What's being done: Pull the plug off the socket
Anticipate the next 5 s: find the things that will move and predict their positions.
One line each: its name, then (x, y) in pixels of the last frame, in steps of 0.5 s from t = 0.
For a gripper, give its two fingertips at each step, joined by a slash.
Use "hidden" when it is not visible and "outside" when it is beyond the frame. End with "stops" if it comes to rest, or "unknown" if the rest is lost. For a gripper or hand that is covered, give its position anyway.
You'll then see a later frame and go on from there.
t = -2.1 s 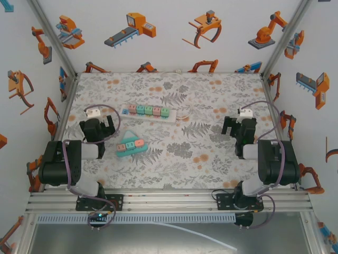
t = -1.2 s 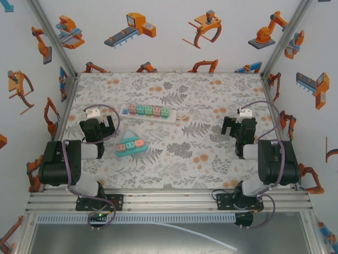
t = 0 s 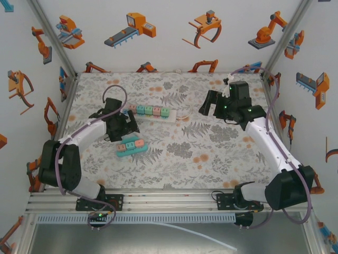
teal triangular power socket: (131, 146) (136, 150) (142, 154) (146, 157) (152, 158) (169, 156) stops
salmon cube plug: (139, 143) hidden hidden hidden hidden (178, 156) stops
teal cube plug: (130, 146) (135, 150) (139, 155) (143, 159) hidden (169, 156) (169, 157) (169, 157) (167, 157) (168, 157) (170, 158)
dusty pink cube plug: (121, 148) (127, 150) (132, 152) (136, 154) hidden (160, 156) (160, 158) (159, 158) (158, 158) (159, 159) (161, 160)
robot's left gripper: (120, 131)/(136, 124) (140, 140)/(154, 133) (125, 119)/(140, 108) (107, 124)/(122, 112) (107, 129)/(123, 120) (137, 132)/(152, 128) (154, 131)/(167, 130) (161, 139)/(170, 138) (163, 144)/(171, 144) stops
robot's right gripper: (203, 101)/(219, 106) (206, 101)/(222, 105) (165, 144)/(177, 132) (141, 169)/(146, 152) (147, 161)/(148, 155) (169, 161)/(168, 152) (173, 157)/(172, 145) (170, 160)/(170, 153) (168, 158)/(168, 152) (169, 158)/(169, 152) (172, 157)/(171, 151)

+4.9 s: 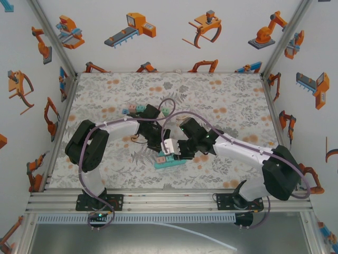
teal triangular power socket: (169, 158) (169, 158) (168, 156) (166, 152) stops
salmon cube plug: (178, 157) (178, 155) (179, 150) (189, 139) (194, 138) (196, 141) (196, 140) (196, 140) hidden hidden hidden
teal cube plug: (170, 158) (170, 158) (169, 155) (168, 152) stops
dusty pink cube plug: (161, 160) (161, 159) (160, 157) (158, 155) stops
robot's left gripper: (164, 145)/(171, 146) (164, 145)/(171, 146) (163, 142)/(170, 143) (158, 120)/(169, 123) (155, 119)/(169, 123) (149, 117)/(164, 119) (141, 118)/(156, 114) (140, 120)/(155, 116) (143, 126)/(156, 122) (150, 136)/(159, 133) (154, 142)/(162, 140)
robot's right gripper: (172, 159)/(170, 153) (170, 156)/(169, 149) (173, 149)/(174, 143) (189, 117)/(193, 116) (195, 129)/(199, 130) (200, 129)/(206, 131) (183, 121)/(188, 114) (166, 149)/(164, 139) (161, 155)/(159, 149) stops

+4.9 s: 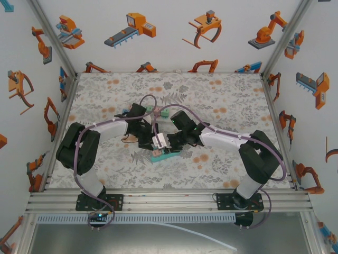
teal cube plug: (166, 151) (165, 151) (167, 152) (169, 145) (184, 130) (199, 139) (199, 149) stops
robot's left gripper: (154, 142)/(162, 140) (155, 142)/(162, 141) (155, 143)/(163, 142) (156, 144)/(163, 142) (152, 137)/(160, 136) (155, 125)/(165, 128) (152, 127)/(165, 131) (150, 127)/(163, 132) (144, 123)/(159, 126) (129, 123)/(144, 120) (121, 125)/(137, 120)
robot's right gripper: (160, 154)/(158, 148) (159, 152)/(157, 147) (161, 155)/(159, 150) (161, 150)/(160, 143) (184, 115)/(187, 113) (200, 132)/(203, 132) (199, 139)/(203, 140) (201, 140)/(206, 142) (191, 131)/(197, 127) (159, 150)/(158, 141) (150, 158)/(147, 150)

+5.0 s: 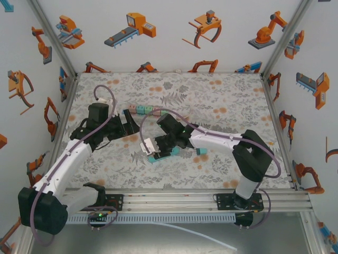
dusty pink cube plug: (155, 153) (160, 157) (161, 157) (162, 156) (160, 156) (163, 140) (187, 120) (203, 129) (206, 135) stops
robot's left gripper: (121, 125)/(137, 120) (133, 130)/(144, 126) (152, 139)/(159, 137) (156, 145)/(162, 144) (154, 146)/(160, 145) (152, 144)/(159, 143) (149, 133)/(160, 133) (143, 114)/(158, 120) (143, 106)/(155, 122) (162, 103)/(164, 119) (159, 104)/(161, 119)
robot's right gripper: (150, 158)/(147, 150) (154, 161)/(151, 155) (155, 161)/(153, 156) (155, 160)/(153, 154) (153, 160)/(151, 155) (154, 150)/(153, 144) (190, 106)/(193, 105) (206, 120)/(209, 122) (208, 126)/(215, 131) (220, 114)/(231, 118) (223, 116)/(236, 118)

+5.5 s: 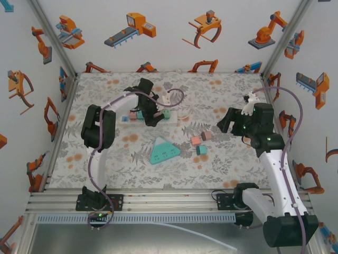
white power strip: (148, 118) (153, 130) stops
dusty pink cube plug: (133, 115) (137, 129) (137, 132) stops
teal cube plug: (140, 115) (145, 128) stops
dusty pink cube plug: (157, 114) (162, 126) stops
green cube plug: (166, 114) (171, 125) (172, 126) (172, 126) (172, 126) (172, 126) (172, 126) (172, 126) (172, 125) (172, 116) (203, 107)
robot's left gripper: (160, 111)/(163, 122) (164, 123)/(169, 134) (162, 110)/(170, 125) (132, 99)/(148, 102) (110, 118)/(125, 111) (114, 127)/(125, 123) (121, 129)/(130, 126) (122, 131)/(132, 128) (122, 130)/(132, 128) (118, 130)/(130, 128) (122, 103)/(136, 102)
robot's right gripper: (223, 115)/(235, 117) (219, 114)/(231, 115) (211, 111)/(222, 107) (181, 122)/(184, 108) (167, 125)/(166, 113) (164, 127)/(163, 119) (165, 127)/(164, 121) (165, 127)/(164, 121) (164, 125)/(164, 120) (164, 112)/(165, 107) (204, 95)/(208, 95)

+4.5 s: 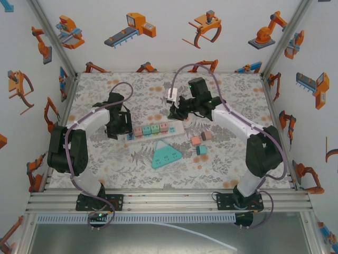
green cube plug: (172, 116) (203, 107) (205, 119) (205, 123) (207, 126) stops
robot's left gripper: (119, 130)/(130, 128) (122, 104)/(135, 102) (163, 107)/(173, 116) (172, 112)/(182, 122) (170, 109)/(181, 118) (147, 102)/(163, 108) (115, 114)/(132, 107) (113, 130)/(126, 122) (121, 133)/(128, 129) stops
robot's right gripper: (164, 113)/(165, 107) (203, 94)/(208, 94) (208, 106)/(211, 108) (206, 113)/(209, 114) (209, 114)/(215, 116) (194, 97)/(199, 93) (160, 117)/(160, 108) (158, 127)/(157, 119) (157, 128)/(156, 123) (156, 126)/(156, 121) (156, 129)/(156, 124)

